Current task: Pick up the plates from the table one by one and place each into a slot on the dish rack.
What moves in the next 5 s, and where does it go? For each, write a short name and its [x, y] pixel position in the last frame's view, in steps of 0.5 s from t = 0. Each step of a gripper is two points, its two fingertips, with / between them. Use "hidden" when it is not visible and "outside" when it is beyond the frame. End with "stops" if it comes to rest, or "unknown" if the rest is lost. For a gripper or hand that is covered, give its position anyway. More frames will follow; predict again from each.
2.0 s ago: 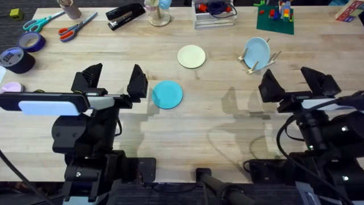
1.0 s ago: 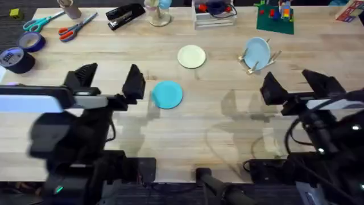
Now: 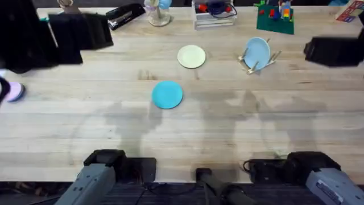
robot's left gripper: [45, 32]/[99, 30] [61, 33]/[109, 30] [76, 33]/[96, 31] [90, 33]/[90, 33] [109, 40]/[109, 40] [130, 61]/[130, 61] [142, 76]/[142, 76] [149, 84]/[149, 84] [153, 91]/[153, 91] [159, 92]/[159, 92] [159, 92]/[159, 92]
robot's right gripper: [311, 47]/[357, 46] [310, 32]/[356, 31] [310, 31]/[356, 29] [310, 31]/[356, 29] [310, 31]/[356, 29] [310, 31]/[356, 29] [310, 31]/[356, 29] [310, 31]/[356, 29] [310, 31]/[356, 29] [310, 30]/[356, 29] [307, 31]/[352, 30]

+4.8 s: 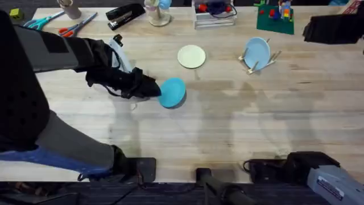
teal plate: [171, 93] [171, 95] [171, 95] [171, 95] [171, 95] [171, 95] [171, 95] [170, 94] [169, 92] [178, 88] [199, 76]
robot's left gripper: [159, 92]/[159, 92] [159, 91]/[159, 91] [159, 91]/[159, 91] [159, 91]/[159, 91] [159, 91]/[159, 91] [159, 91]/[159, 91] [159, 91]/[159, 91] [159, 91]/[159, 91] [158, 90]/[158, 90] [154, 87]/[154, 87] [140, 66]/[140, 66]
robot's right gripper: [310, 30]/[356, 29] [279, 31]/[309, 38] [222, 52]/[247, 60] [179, 73]/[205, 78] [165, 86]/[190, 88] [165, 87]/[190, 91] [160, 89]/[184, 93] [167, 90]/[179, 92] [172, 89]/[172, 89] [174, 91]/[174, 91] [197, 71]/[197, 71]

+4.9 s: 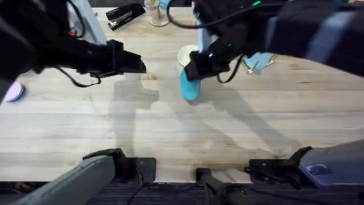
teal plate: [191, 82] [235, 50] [287, 24] [327, 16] [336, 16] [332, 17] [330, 18] [328, 19] [317, 22] [305, 27] [298, 31]
robot's left gripper: [143, 69]/[143, 69] [126, 62]/[126, 62] [109, 56]/[109, 56] [93, 48]/[113, 54] [84, 47]/[123, 58] [85, 52]/[124, 63] stops
robot's right gripper: [193, 79]/[193, 79] [231, 41]/[231, 41] [296, 16]/[296, 16] [341, 9]/[341, 9] [345, 10]/[345, 10] [337, 12]/[337, 12] [337, 12]/[337, 12] [337, 12]/[337, 12] [321, 18]/[321, 18] [308, 23]/[308, 23] [302, 28]/[302, 28]

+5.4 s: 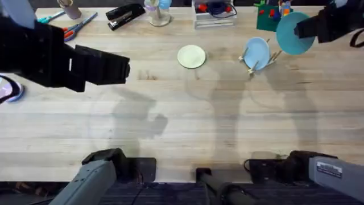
teal plate: [296, 33] [287, 37] [285, 37] [280, 39] [275, 40] [273, 39] [272, 39] [270, 42] [269, 43] [267, 46] [265, 50]
robot's left gripper: [86, 54]/[125, 65] [86, 54]/[125, 65] [86, 54]/[125, 65] [86, 56]/[124, 67] [87, 62]/[125, 72] stops
robot's right gripper: [299, 29]/[299, 29] [289, 34]/[289, 34] [287, 34]/[287, 34] [281, 33]/[281, 33] [277, 37]/[277, 37] [276, 34]/[276, 34] [276, 34]/[276, 34] [273, 38]/[273, 38] [272, 39]/[272, 39] [270, 40]/[273, 38] [273, 34]/[277, 32]

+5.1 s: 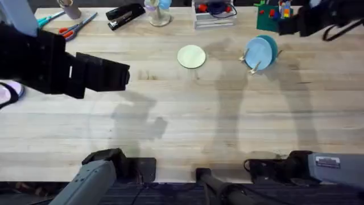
robot's left gripper: [86, 62]/[124, 73] [86, 62]/[124, 73] [86, 62]/[125, 73] [93, 61]/[130, 71] [119, 59]/[119, 59] [153, 35]/[153, 35] [176, 43]/[176, 43] [178, 49]/[178, 49] [180, 48]/[180, 48] [186, 53]/[186, 53] [186, 53]/[186, 53]
robot's right gripper: [278, 28]/[282, 26] [297, 16]/outside [337, 37]/outside [339, 38]/outside [340, 38]/outside [339, 38]/outside [339, 38]/outside [339, 38]/outside [339, 38]/outside [339, 38]/outside [317, 34]/[361, 22]

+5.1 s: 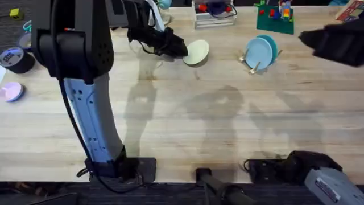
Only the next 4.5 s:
robot's right gripper: [306, 33]/[344, 24] [245, 25]/[270, 22] [216, 30]/[237, 37] [205, 36]/[222, 49] [199, 37]/[215, 51] [197, 40]/[213, 53] [193, 39]/[209, 53] [192, 40]/[208, 53] [189, 41]/[205, 55] [190, 44]/[204, 55]

